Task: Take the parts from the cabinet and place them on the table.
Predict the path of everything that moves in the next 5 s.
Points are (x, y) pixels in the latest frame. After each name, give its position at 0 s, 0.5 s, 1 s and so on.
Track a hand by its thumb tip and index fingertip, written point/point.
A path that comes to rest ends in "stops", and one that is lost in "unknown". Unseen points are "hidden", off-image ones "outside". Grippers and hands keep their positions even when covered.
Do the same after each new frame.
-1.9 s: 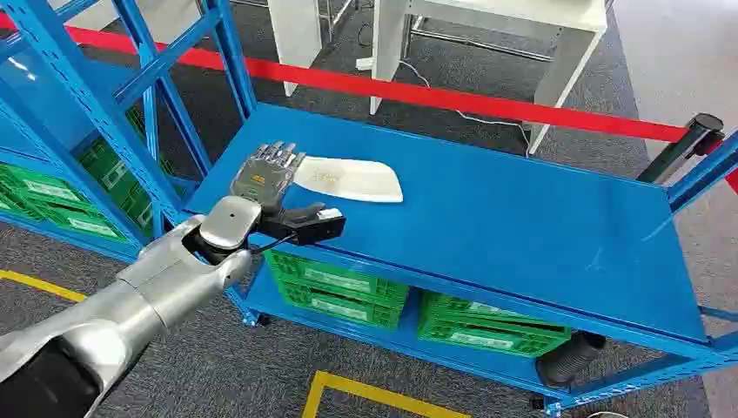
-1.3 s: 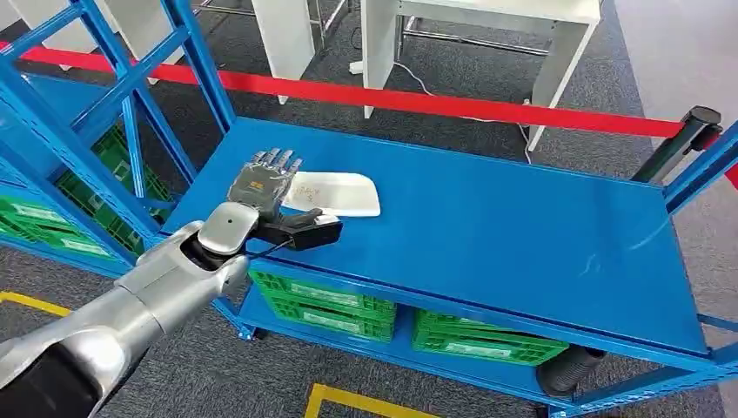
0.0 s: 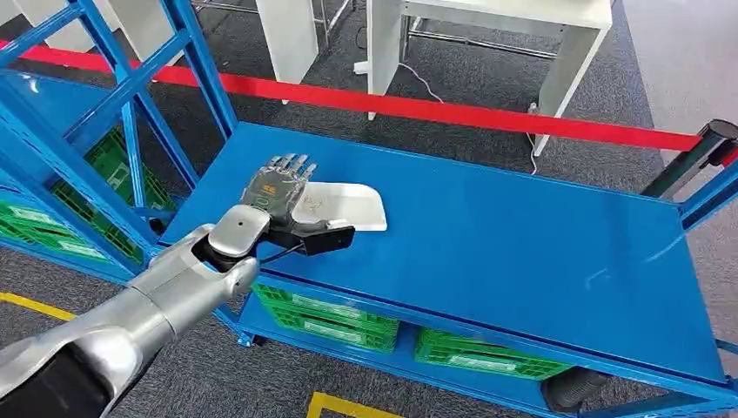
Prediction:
left robot hand: (327, 223)/(315, 165) (312, 226)/(314, 167) (307, 230)/(318, 184) (310, 233)/(327, 193) (315, 237)/(335, 200) (319, 239)/(339, 204) (317, 236)/(336, 208) (316, 235)/(328, 222) (317, 234)/(328, 224) (318, 234)/(330, 225) (330, 232)/(338, 221)

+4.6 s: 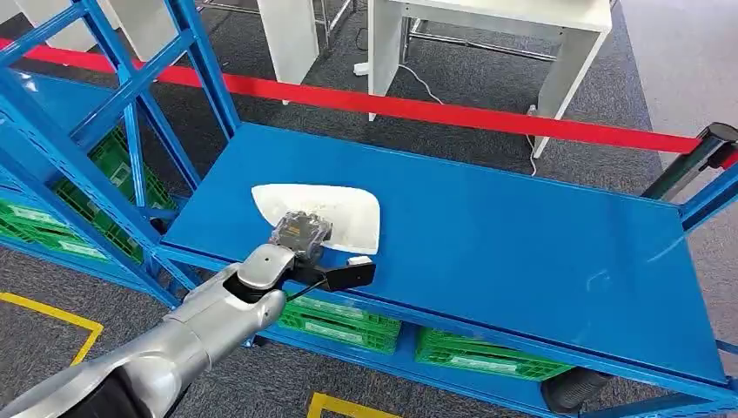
white side mirror cover: (319, 216) (338, 211) (357, 206) (360, 183) (333, 151) (317, 134) (289, 129) (288, 134) (287, 138) (286, 142) (296, 144)
left robot hand: (318, 234)/(330, 225) (333, 232)/(340, 220) (348, 229)/(351, 216) (351, 222)/(343, 208) (338, 210)/(324, 201) (325, 210)/(309, 196) (311, 217)/(295, 202) (310, 221)/(295, 206) (308, 225)/(294, 209) (307, 229)/(294, 212) (315, 231)/(303, 215)

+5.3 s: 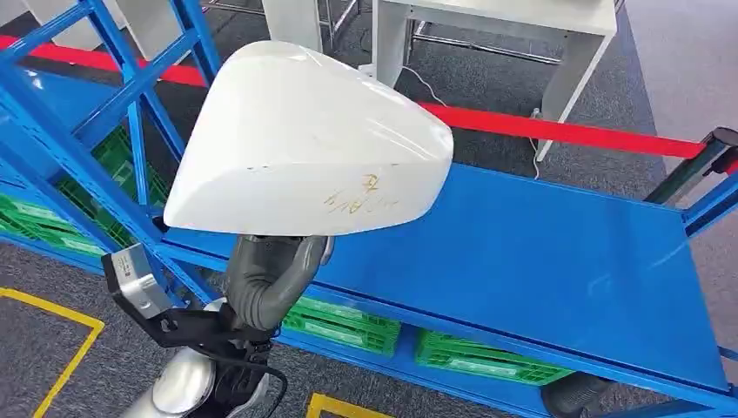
white side mirror cover: (302, 146) (299, 149) (307, 154) (303, 157) (305, 161) (306, 164) (311, 163) (312, 163) (311, 164) (310, 167) (307, 170)
left robot hand: (319, 232)/(309, 216) (316, 235)/(306, 219) (319, 238)/(310, 222) (317, 241)/(308, 225) (318, 244)/(309, 228) (319, 246)/(310, 230) (323, 248)/(314, 231) (324, 249)/(315, 231) (323, 250)/(314, 232) (321, 253)/(312, 234) (317, 255)/(308, 237)

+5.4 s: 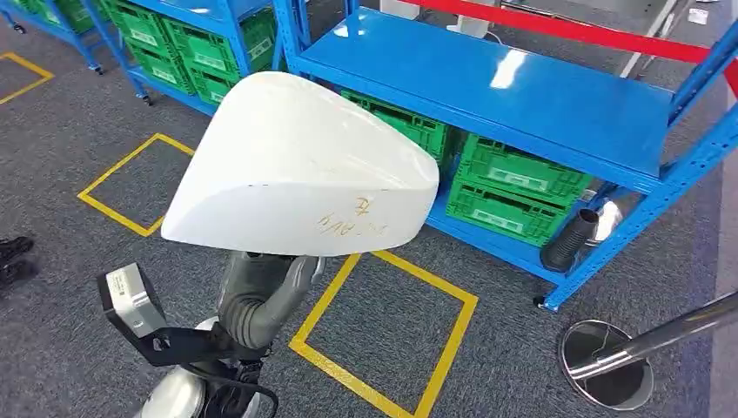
white side mirror cover: (296, 172) (299, 168) (292, 161) (283, 153) (281, 155) (277, 155) (281, 158) (282, 157) (286, 156) (288, 156) (295, 156)
left robot hand: (309, 256)/(300, 238) (312, 254)/(302, 236) (307, 251)/(297, 232) (300, 246)/(291, 228) (298, 249)/(289, 230) (294, 252)/(286, 233) (296, 255)/(288, 236) (297, 253)/(288, 234) (302, 250)/(293, 232) (303, 249)/(294, 230) (308, 247)/(299, 229)

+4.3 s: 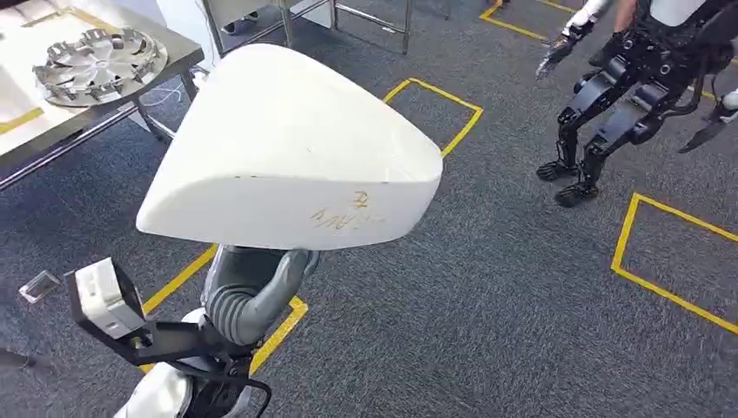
white side mirror cover: (285, 156) (292, 156) (299, 156) (308, 157) (308, 157) (310, 158) (314, 161) stops
left robot hand: (301, 249)/(292, 231) (306, 247)/(297, 229) (311, 246)/(302, 228) (317, 245)/(309, 227) (315, 245)/(307, 227) (318, 244)/(310, 227) (322, 246)/(314, 230) stops

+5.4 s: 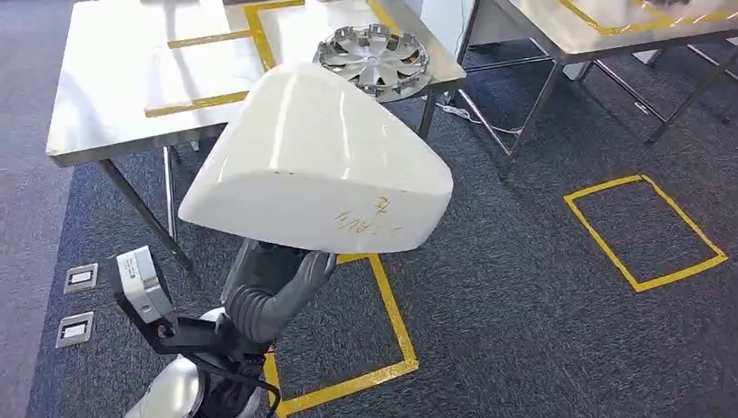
white side mirror cover: (314, 166) (311, 167) (311, 166) (306, 164) (299, 162) (292, 159) stops
left robot hand: (321, 253)/(312, 236) (319, 253)/(311, 236) (319, 252)/(311, 234) (315, 248)/(307, 232) (309, 246)/(301, 230) (303, 244)/(295, 227) stops

